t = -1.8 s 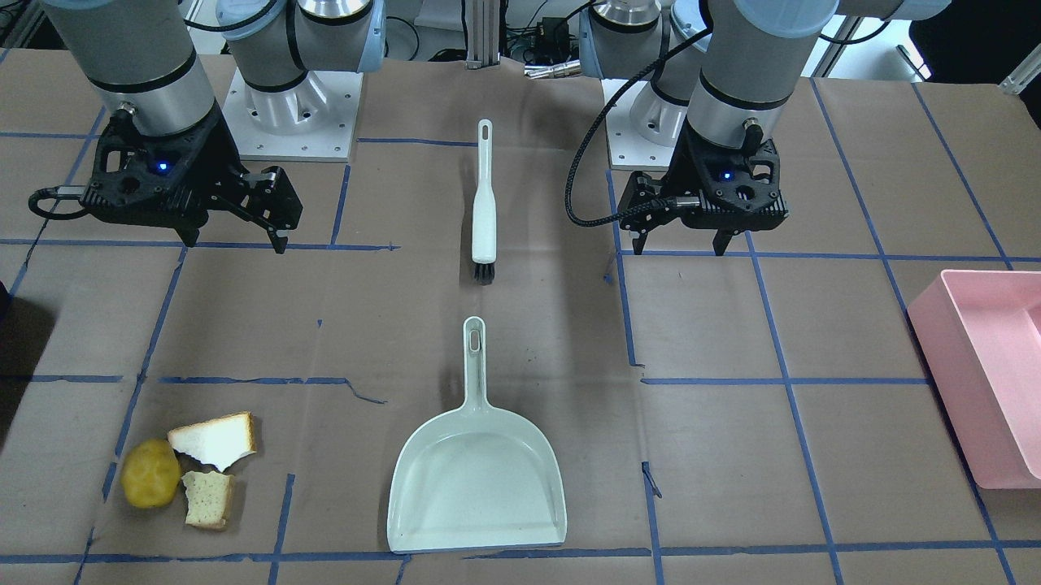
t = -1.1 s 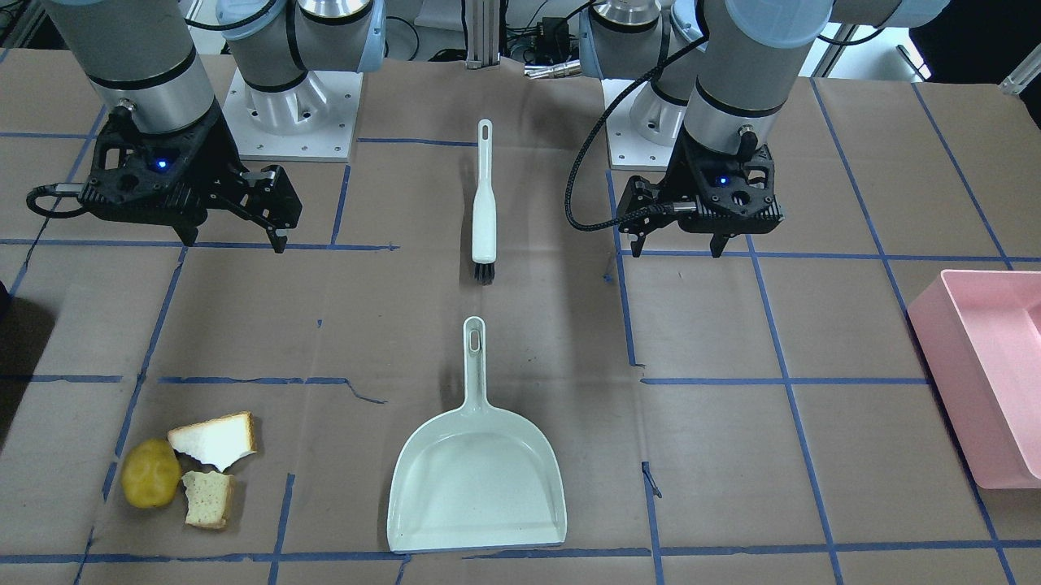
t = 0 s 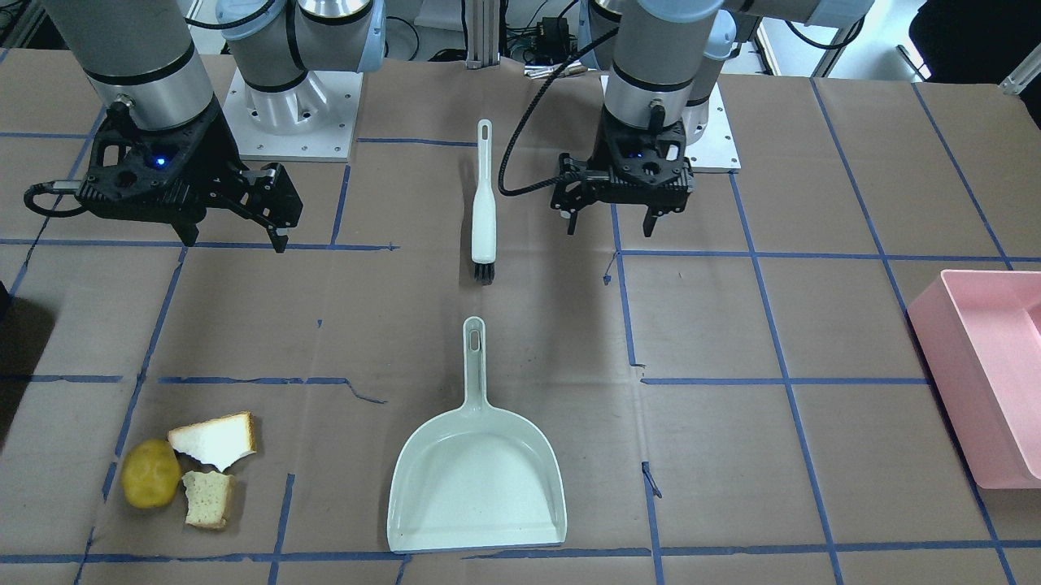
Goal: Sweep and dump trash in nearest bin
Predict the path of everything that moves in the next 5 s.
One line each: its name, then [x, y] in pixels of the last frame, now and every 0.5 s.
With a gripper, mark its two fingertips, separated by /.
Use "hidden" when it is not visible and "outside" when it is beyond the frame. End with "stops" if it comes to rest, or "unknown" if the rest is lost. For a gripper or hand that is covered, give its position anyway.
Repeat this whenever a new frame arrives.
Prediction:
robot's left gripper: [646, 235]/[577, 234] [571, 201]/[511, 196] [536, 177]/[482, 169] [527, 172]/[473, 164] [514, 172]/[461, 163] [505, 168]/[453, 159] [509, 169]/[459, 165] [513, 166]/[464, 164] [509, 165]/[465, 163] [503, 167]/[468, 165] [494, 168]/[475, 167]

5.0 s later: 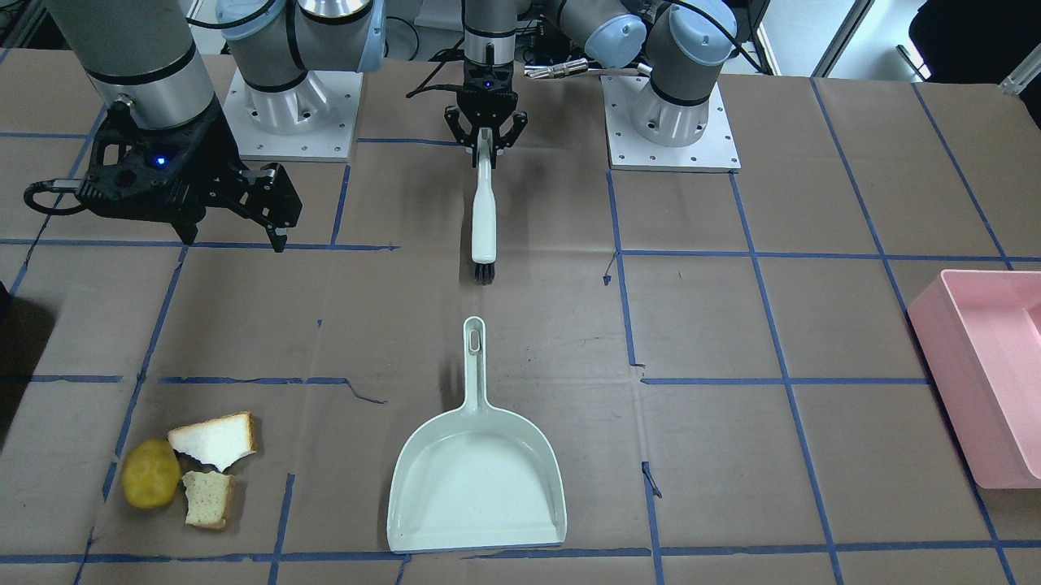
white hand brush: [483, 206] [471, 206] [459, 205] [458, 210] [513, 239] [568, 268] [645, 318] [677, 334] [694, 340] stops
robot's left gripper: [494, 168]/[475, 167] [489, 166]/[475, 165] [475, 163]/[461, 161] [466, 161]/[450, 160] [509, 172]/[492, 172] [567, 200]/[549, 200] [652, 248]/[632, 248] [704, 268]/[684, 267] stops
robot's right gripper: [279, 247]/[197, 240] [279, 247]/[197, 240] [279, 247]/[197, 240] [279, 247]/[196, 240] [278, 247]/[196, 240] [279, 248]/[197, 241] [287, 249]/[206, 243] [340, 271]/[260, 270] [429, 312]/[351, 316] [483, 352]/[411, 355] [510, 372]/[444, 376]

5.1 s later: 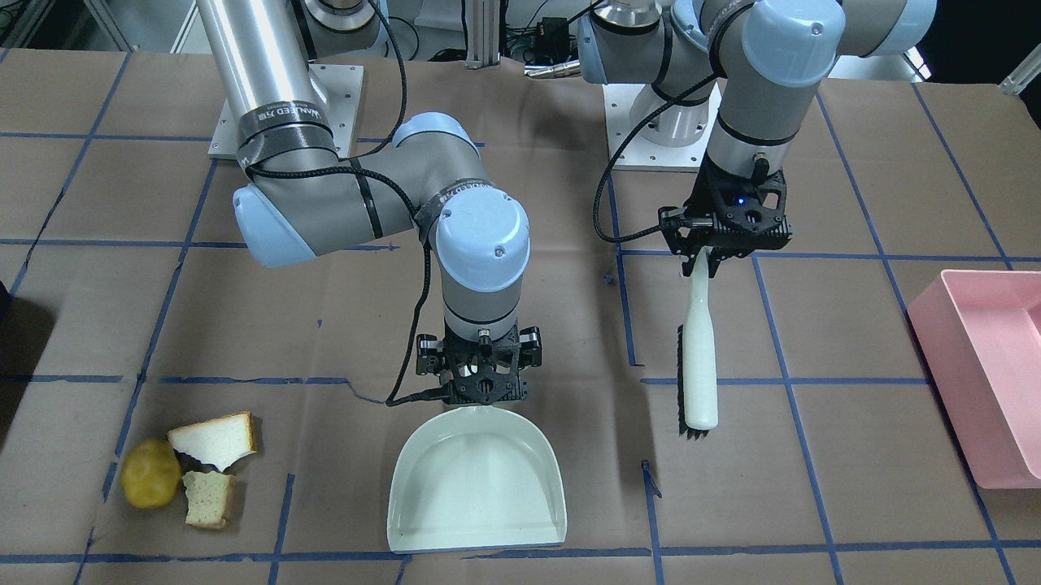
white hand brush: [698, 345] [699, 346] [699, 346] [699, 346] [695, 346] [692, 347] [692, 348] [691, 349] [691, 349] [690, 349] [635, 352]
pale green dustpan: [477, 465] [477, 465] [477, 465] [476, 465] [472, 466] [462, 461] [445, 450] [407, 445] [287, 428] [121, 404] [49, 410]
robot's left gripper: [707, 274]/[688, 273] [708, 275]/[688, 274] [708, 274]/[689, 273] [708, 274]/[689, 273] [705, 274]/[686, 273] [702, 275]/[683, 274] [701, 276]/[682, 275] [701, 278]/[682, 277] [702, 278]/[683, 277] [700, 278]/[681, 277] [682, 274]/[663, 272]
robot's right gripper: [510, 372]/[445, 377] [505, 376]/[442, 377] [501, 376]/[439, 375] [499, 379]/[445, 378] [486, 382]/[459, 382] [482, 380]/[460, 380] [462, 357]/[439, 357] [377, 339]/[351, 342] [213, 314]/[184, 322] [16, 298]/outside outside

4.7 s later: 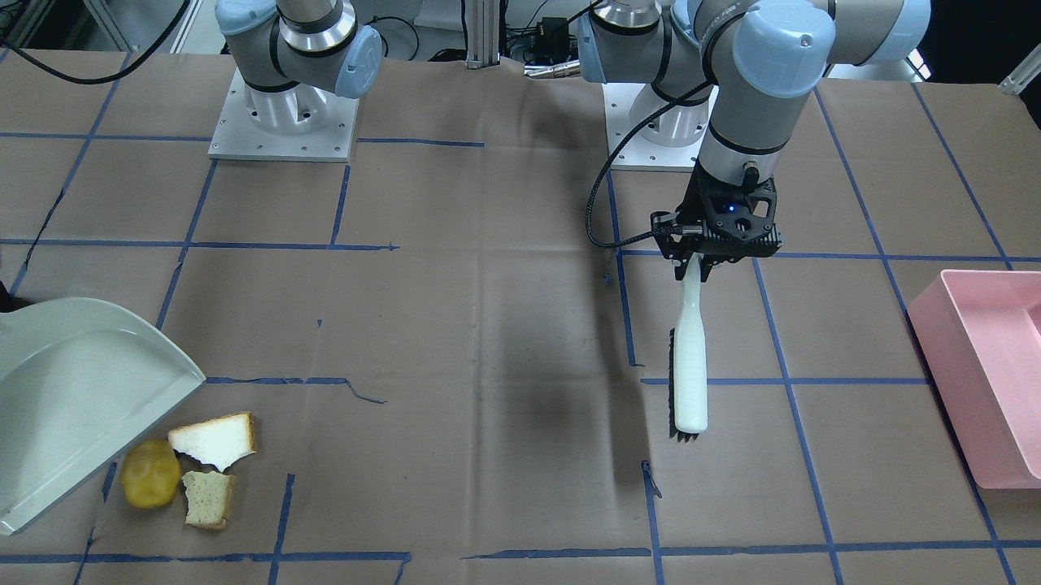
white hand brush: [690, 349] [604, 354] [519, 359] [434, 367] [354, 395] [293, 411] [256, 414] [222, 412] [189, 411] [160, 409] [149, 405]
pale green dustpan: [62, 395] [42, 418] [23, 441] [11, 462] [35, 474] [53, 477] stops
yellow potato: [151, 474] [151, 474] [151, 474] [151, 474] [151, 474] [151, 474] [145, 474] [124, 474] [104, 473] [84, 472] [65, 468]
triangular white bread slice: [216, 440] [216, 440] [216, 440] [216, 440] [216, 440] [216, 440] [207, 439] [177, 436] [147, 432] [124, 429] [124, 430]
small bread chunk: [207, 499] [207, 499] [207, 499] [207, 499] [207, 499] [207, 499] [200, 499] [178, 500] [157, 500] [136, 500] [118, 495]
robot's left gripper: [697, 277]/[678, 276] [659, 272]/[640, 269] [548, 281]/[529, 278] [417, 315]/[398, 312] [349, 340]/[330, 337] [309, 340]/[291, 339] [284, 345]/[266, 344] [277, 349]/[259, 349] [245, 348]/[226, 347] [190, 340]/[171, 337] [147, 329]/[127, 325]

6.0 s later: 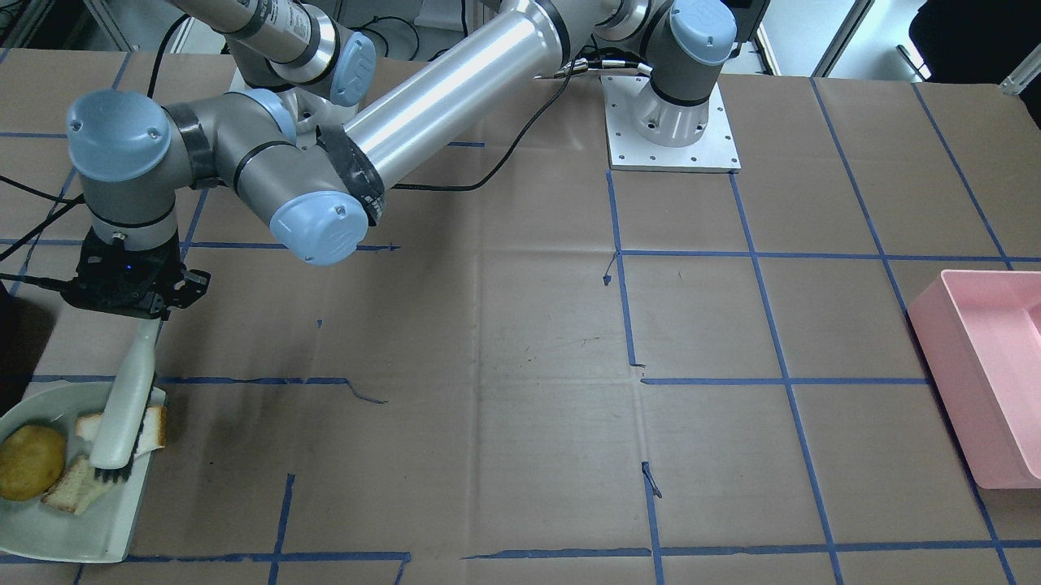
white hand brush: [127, 398] [228, 353] [330, 308] [399, 276] [429, 262] [458, 247] [479, 238] [482, 238] [483, 236] stops
pale green dustpan: [52, 470] [55, 470] [57, 471] [53, 454] [42, 414] [31, 374] [23, 348] hidden hidden hidden hidden
yellow potato: [29, 462] [31, 463] [33, 464] [29, 446] [18, 404] [7, 361] [0, 333] hidden hidden hidden hidden
triangular white bread slice: [125, 431] [126, 433] [128, 434] [121, 418] [104, 379] [86, 340] [75, 314] hidden hidden hidden hidden
small bread chunk: [83, 486] [85, 487] [88, 488] [81, 472] [63, 433] [45, 395] [32, 369] hidden hidden hidden hidden
robot's left gripper: [166, 318]/[144, 315] [277, 286]/[257, 286] [396, 221]/[379, 220] [470, 181]/[454, 181] [489, 182]/[475, 182] [487, 188]/[472, 188] [487, 188]/[473, 187] [490, 187]/[476, 187] [500, 188]/[466, 188] [508, 198]/[452, 195] [589, 221]/[521, 218]

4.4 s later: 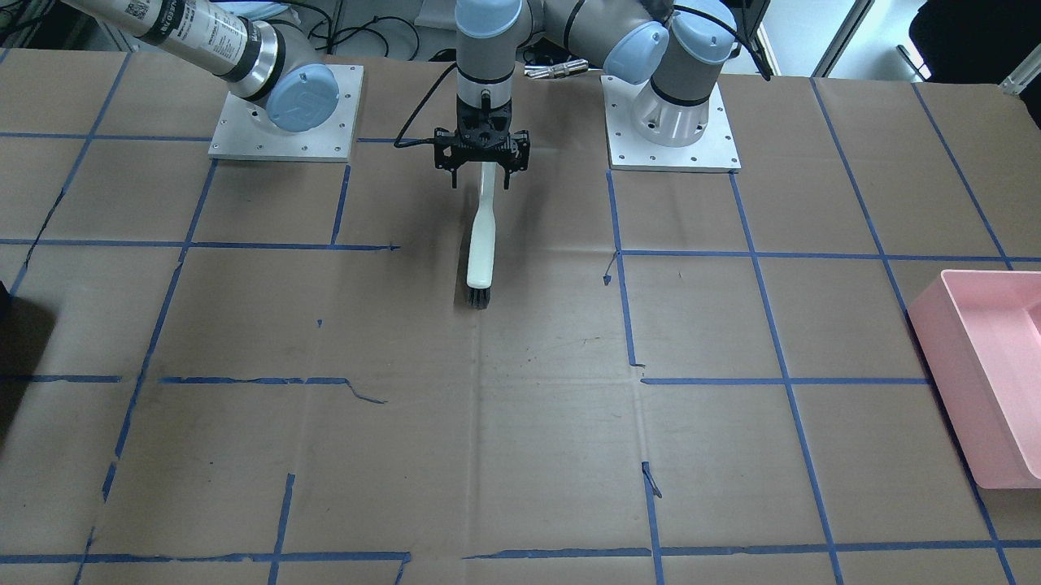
robot's left gripper: [506, 193]/[452, 191] [564, 218]/[498, 214] [681, 225]/[608, 222] [730, 212]/[656, 208] [732, 190]/[658, 187] stops

